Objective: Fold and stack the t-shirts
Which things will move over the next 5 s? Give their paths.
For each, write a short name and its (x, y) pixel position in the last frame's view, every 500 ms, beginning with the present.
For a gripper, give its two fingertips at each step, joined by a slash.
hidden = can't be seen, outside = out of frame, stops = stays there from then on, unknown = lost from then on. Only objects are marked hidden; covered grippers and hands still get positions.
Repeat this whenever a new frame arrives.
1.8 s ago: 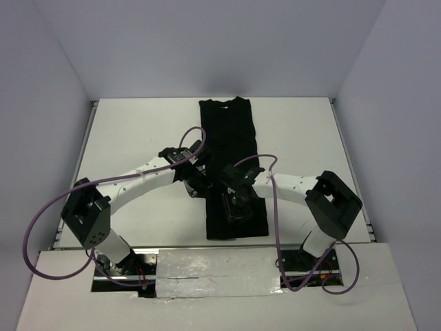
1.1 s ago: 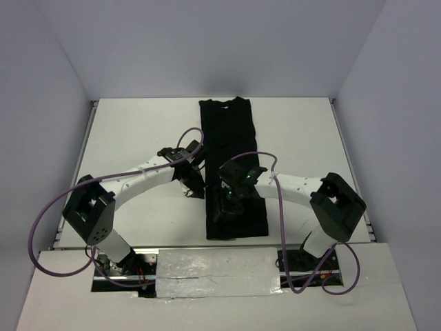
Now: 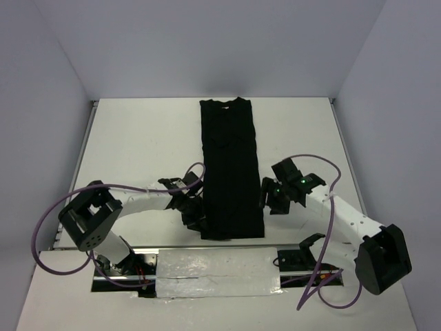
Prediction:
black t-shirt: (230, 171) (231, 171) (231, 171) (230, 172) (229, 172) (229, 172) (229, 174) (228, 170) (228, 158) (227, 155) (227, 152)
robot's left gripper: (204, 231)/(209, 230) (212, 233)/(212, 233) (205, 233)/(217, 228) (197, 234)/(212, 228) (188, 239)/(200, 234) (206, 240)/(211, 237) (208, 243)/(208, 243) (216, 222)/(216, 222) (212, 192)/(212, 192) (210, 176)/(210, 176) (211, 162)/(211, 162)
robot's right gripper: (256, 209)/(269, 213) (258, 221)/(271, 226) (257, 231)/(266, 235) (254, 230)/(262, 233) (254, 230)/(262, 233) (256, 232)/(261, 234) (257, 236)/(257, 236) (253, 216)/(253, 216) (257, 192)/(257, 192) (252, 175)/(252, 175) (246, 156)/(246, 156)

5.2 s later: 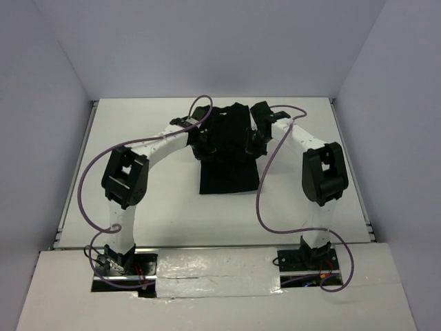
robot's left gripper: (213, 160)/(213, 160) (204, 152)/(216, 146) (219, 153)/(219, 153) (222, 161)/(222, 161) (206, 148)/(206, 148) (189, 126)/(190, 126) (208, 176)/(210, 175) (194, 191)/(206, 186) (194, 189)/(202, 185) (189, 191)/(200, 186) (199, 191)/(205, 188)
robot's right gripper: (246, 160)/(246, 160) (242, 140)/(249, 142) (245, 152)/(245, 152) (232, 171)/(232, 171) (232, 176)/(232, 176) (232, 180)/(232, 180) (229, 177)/(235, 180) (252, 175)/(265, 181) (250, 183)/(256, 186) (257, 187)/(257, 187) (255, 188)/(255, 188)

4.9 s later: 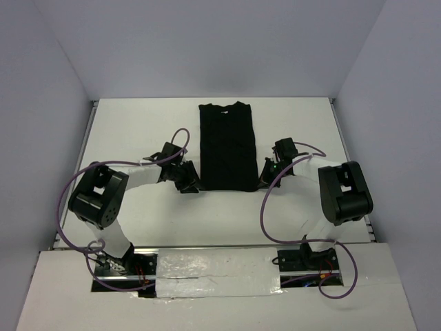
black t-shirt: (227, 148) (228, 150) (231, 168) (232, 170) (232, 166) (231, 166) (230, 160) (231, 151) stops
robot's left gripper: (198, 192)/(204, 188) (211, 187)/(211, 187) (212, 210)/(212, 210) (211, 184)/(211, 184) (203, 166)/(204, 166) (205, 156)/(205, 156) (210, 146)/(210, 146) (217, 128)/(218, 127) (217, 114)/(225, 102) (206, 125)/(220, 116) (214, 142)/(228, 134)
robot's right gripper: (255, 187)/(255, 187) (255, 189)/(255, 189) (263, 201)/(263, 201) (265, 188)/(265, 188) (260, 172)/(260, 172) (256, 156)/(256, 156) (254, 150)/(254, 150) (259, 143)/(259, 143) (263, 123)/(275, 133) (238, 146)/(238, 146) (250, 133)/(250, 133)

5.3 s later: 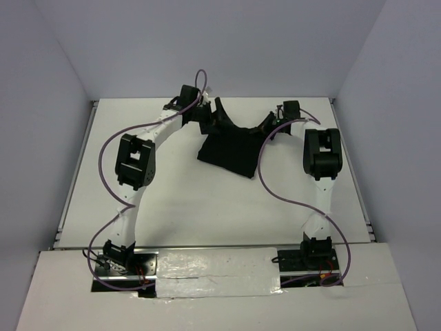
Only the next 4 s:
robot's left gripper: (220, 132)/(233, 125) (224, 133)/(234, 126) (215, 124)/(223, 115) (203, 125)/(215, 116) (200, 133)/(215, 126) (203, 152)/(218, 144) (179, 126)/(198, 116) (99, 172)/(123, 157) (100, 183)/(124, 171)
robot's right gripper: (250, 134)/(250, 134) (249, 139)/(249, 139) (251, 139)/(251, 139) (248, 128)/(255, 139) (240, 142)/(250, 152) (243, 161)/(248, 166) (258, 120)/(275, 127) (304, 155)/(329, 162) (309, 174)/(335, 180)

